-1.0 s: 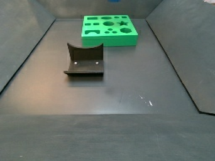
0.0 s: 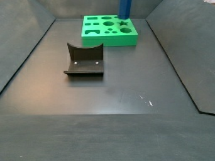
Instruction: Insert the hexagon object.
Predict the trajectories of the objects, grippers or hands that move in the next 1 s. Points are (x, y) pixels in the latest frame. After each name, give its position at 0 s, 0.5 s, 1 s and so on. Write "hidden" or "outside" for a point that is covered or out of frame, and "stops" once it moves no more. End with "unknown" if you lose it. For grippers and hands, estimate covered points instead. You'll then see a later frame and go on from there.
blue hexagonal peg: (125, 8) (131, 13) (130, 15)

